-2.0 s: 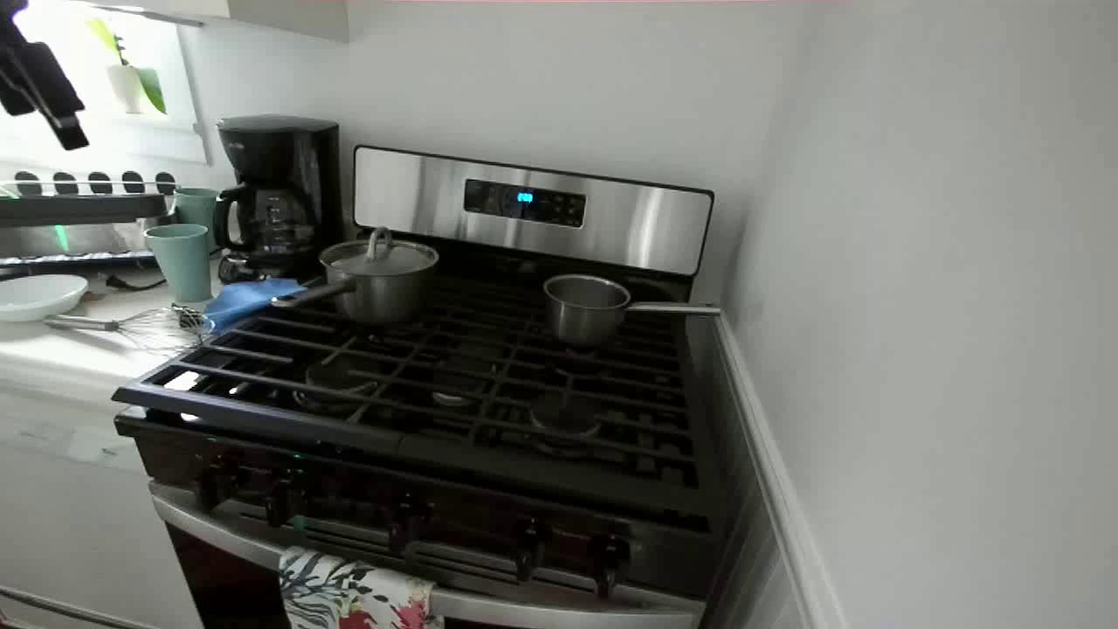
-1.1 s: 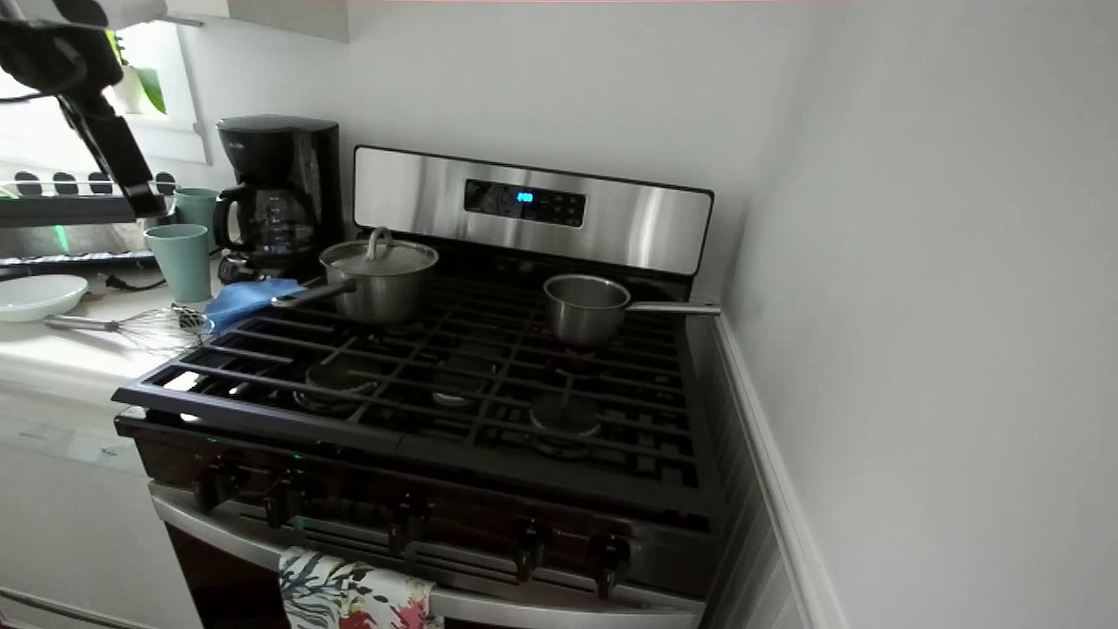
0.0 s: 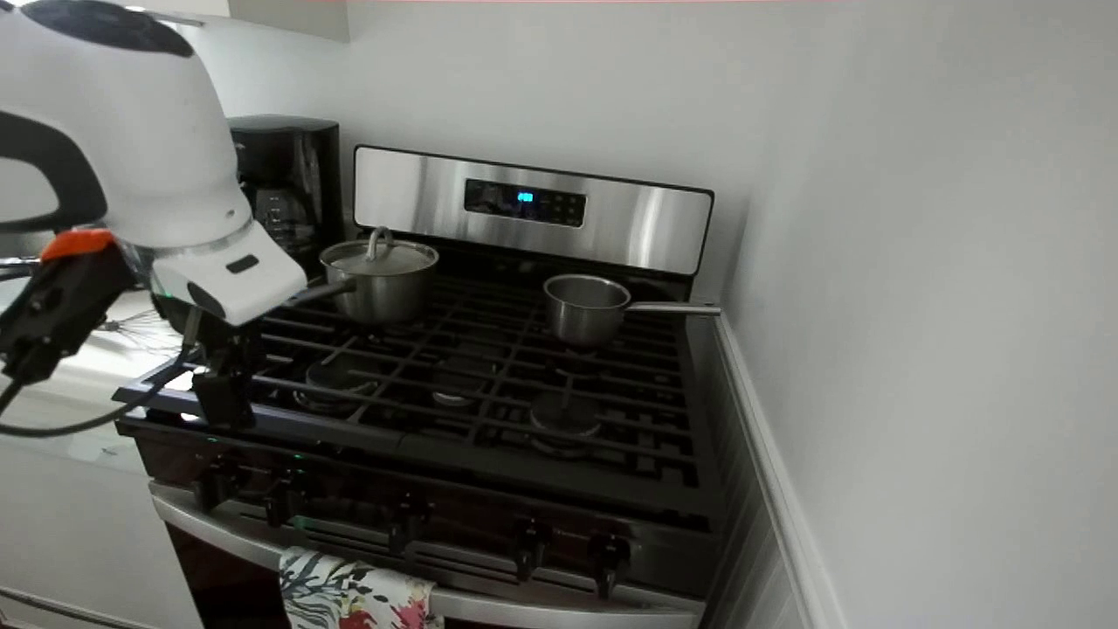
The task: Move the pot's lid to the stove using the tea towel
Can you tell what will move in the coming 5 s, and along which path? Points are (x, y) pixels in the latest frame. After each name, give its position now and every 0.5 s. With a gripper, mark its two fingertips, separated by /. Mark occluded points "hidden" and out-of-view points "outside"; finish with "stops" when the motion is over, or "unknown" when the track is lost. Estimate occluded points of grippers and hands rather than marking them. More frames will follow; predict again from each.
gripper: (244, 427)/(256, 364) (241, 443)/(255, 379) (246, 489)/(259, 418) (239, 592)/(245, 502) (249, 618)/(255, 523) outside/(250, 538) outside/(267, 560) outside/(288, 565) outside/(312, 560) (323, 615)/(325, 575) (325, 595)/(325, 594)

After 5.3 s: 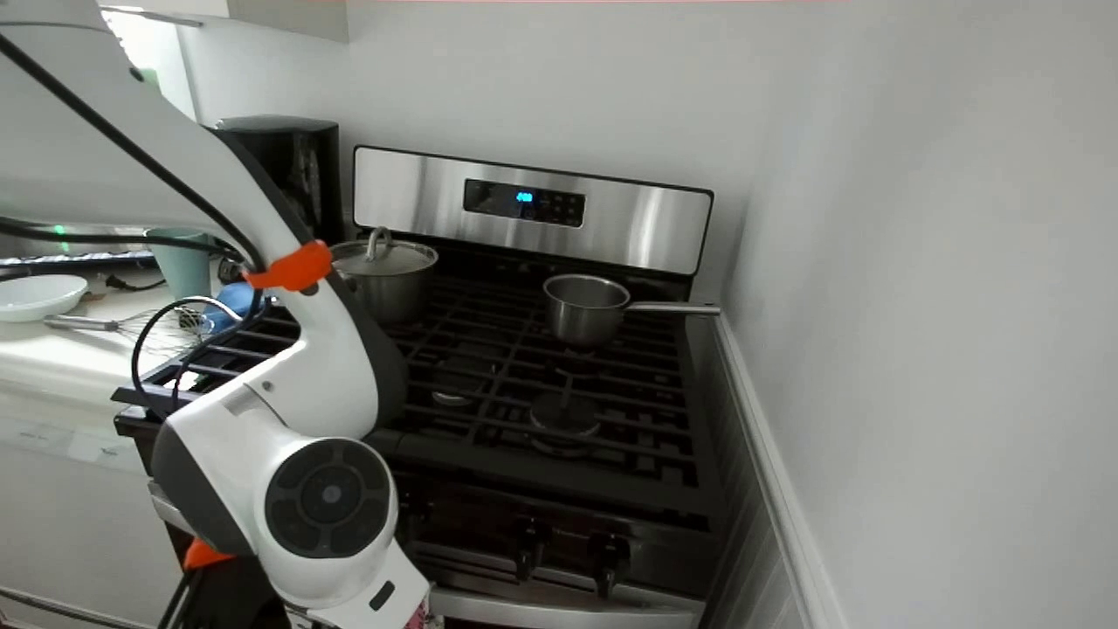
gripper: (325, 596)/(325, 595) (324, 598)/(324, 597) (327, 599)/(327, 598) (326, 601)/(326, 600) (319, 599)/(319, 598) (320, 610)/(319, 570) (321, 607)/(321, 541) (315, 604)/(315, 556) (314, 602)/(316, 559) (320, 602)/(323, 553) (324, 584)/(325, 568)

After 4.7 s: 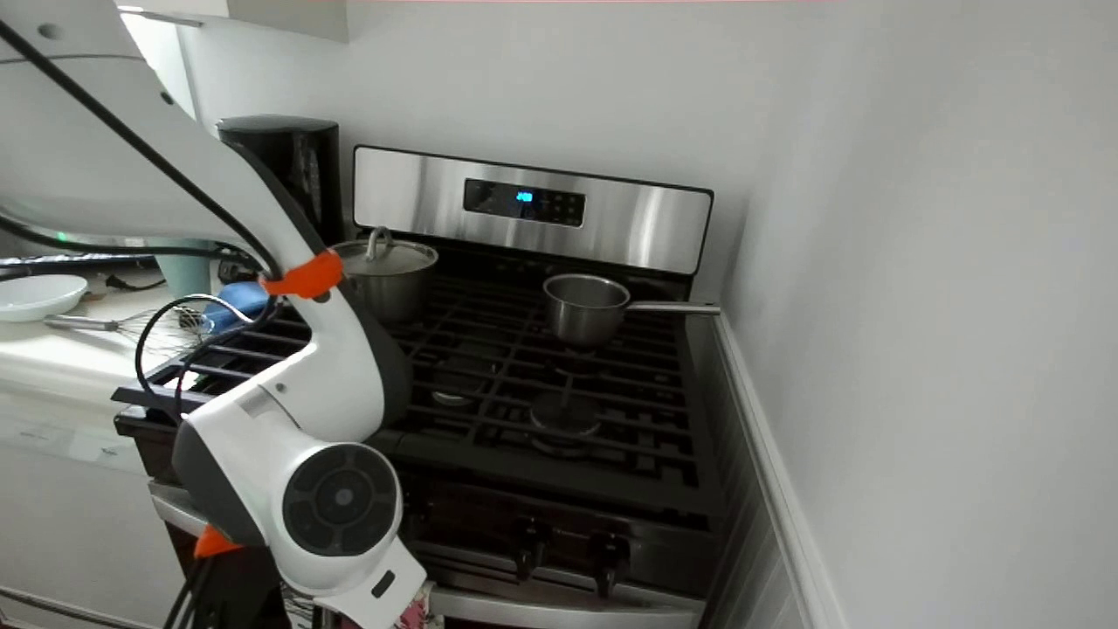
floral tea towel: (358, 598) (358, 597) (356, 596) (352, 589) (348, 577) (334, 538) (313, 498) (320, 454) (328, 311) (345, 246) (357, 239)
gripper: (321, 597)/(323, 563) (324, 580)/(325, 572) (327, 579)/(327, 574) (321, 565)/(321, 561) (318, 538)/(317, 534) (301, 457)/(299, 454) (278, 400)/(275, 397) (302, 329)/(298, 327) (308, 151)/(304, 151) (325, 121)/(321, 122) (335, 123)/(331, 123)

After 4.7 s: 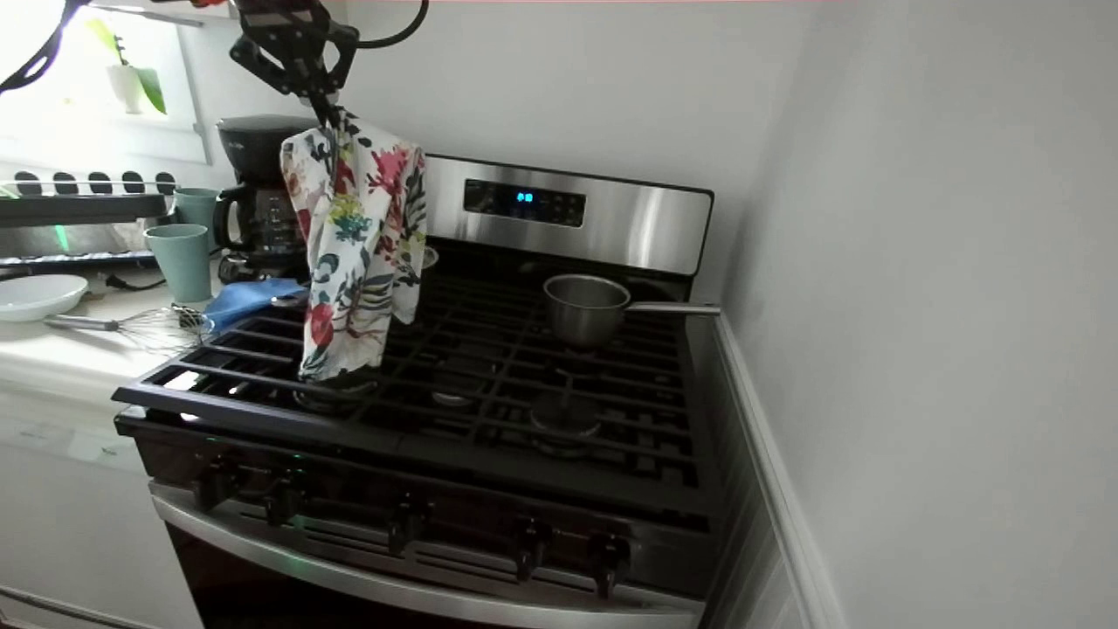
floral tea towel: (355, 239) (360, 238) (365, 236) (369, 243) (372, 255) (375, 267) stops
gripper: (335, 124)/(331, 125) (339, 117)/(335, 118) (352, 127)/(348, 128) (361, 153)/(359, 154) (369, 170)/(366, 171) (378, 180)/(359, 186) (407, 144)/(363, 161) (401, 185)/(345, 195) (387, 207)/(329, 210) (388, 216)/(334, 217) (388, 228)/(347, 229)

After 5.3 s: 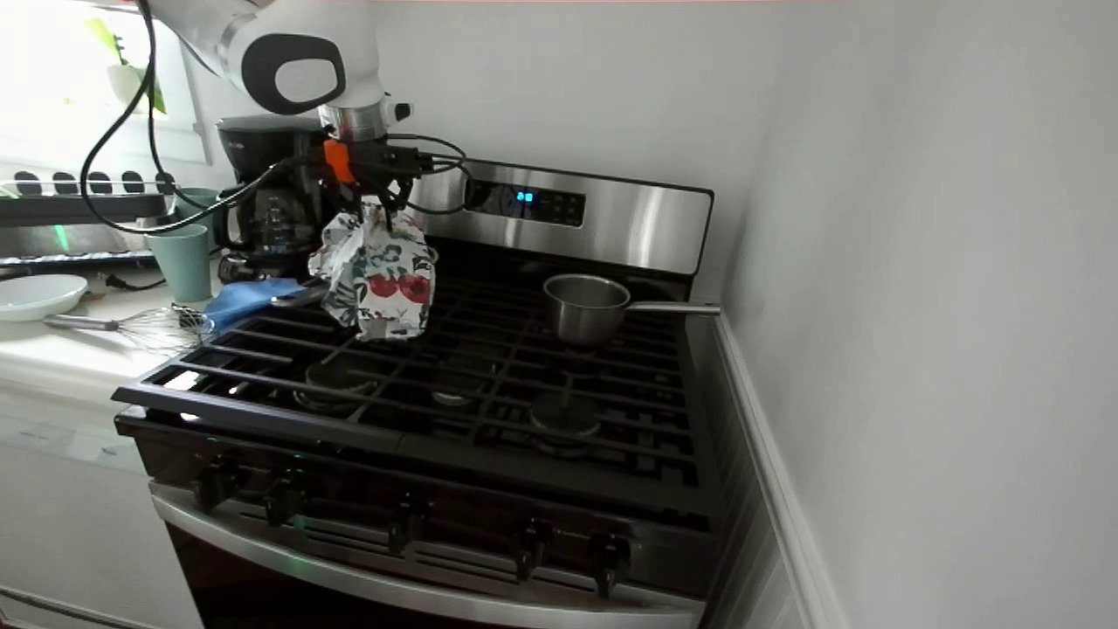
floral tea towel: (376, 271) (377, 274) (378, 276) (378, 272) (380, 260) (394, 241) (424, 243) (475, 279) (483, 320) (479, 361) (475, 397)
steel pot lid: (379, 255) (379, 255) (379, 255) hidden hidden hidden hidden hidden hidden hidden (454, 371)
gripper: (389, 230)/(365, 231) (390, 239)/(347, 240) (382, 244)/(365, 244) (375, 240)/(368, 240) (369, 232)/(363, 233) (379, 207)/(372, 207) (415, 201)/(408, 202) (469, 237)/(462, 239) (479, 292)/(471, 293) (475, 333)/(467, 334) (469, 355)/(461, 356)

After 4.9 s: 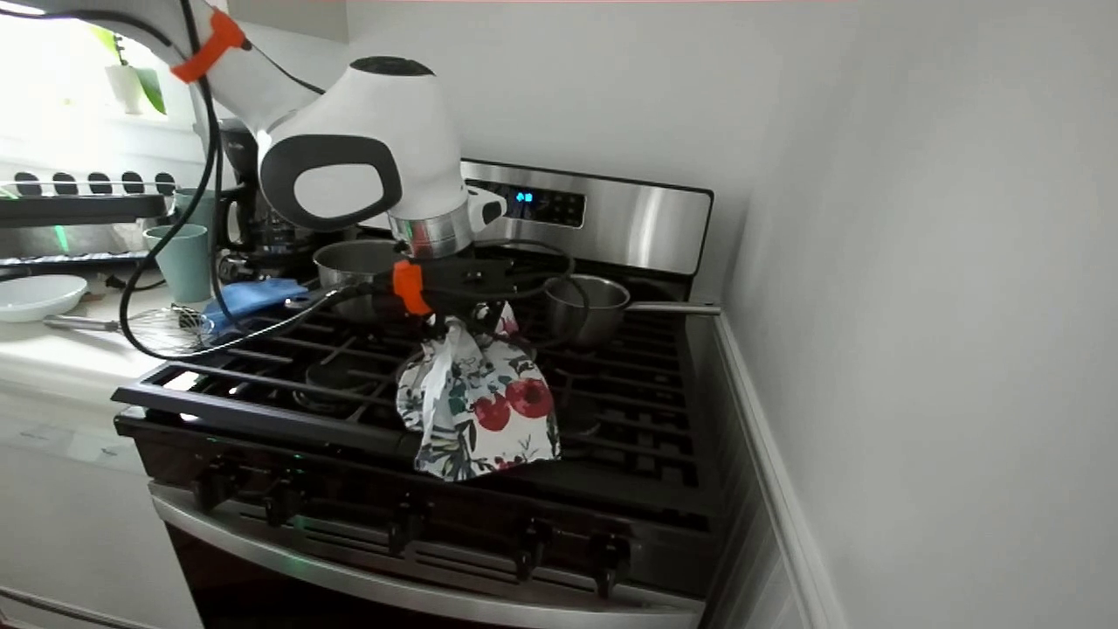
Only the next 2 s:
gripper: (470, 353)/(463, 354) (464, 361)/(456, 362) (476, 361)/(447, 365) (495, 334)/(435, 341) (482, 284)/(411, 286)

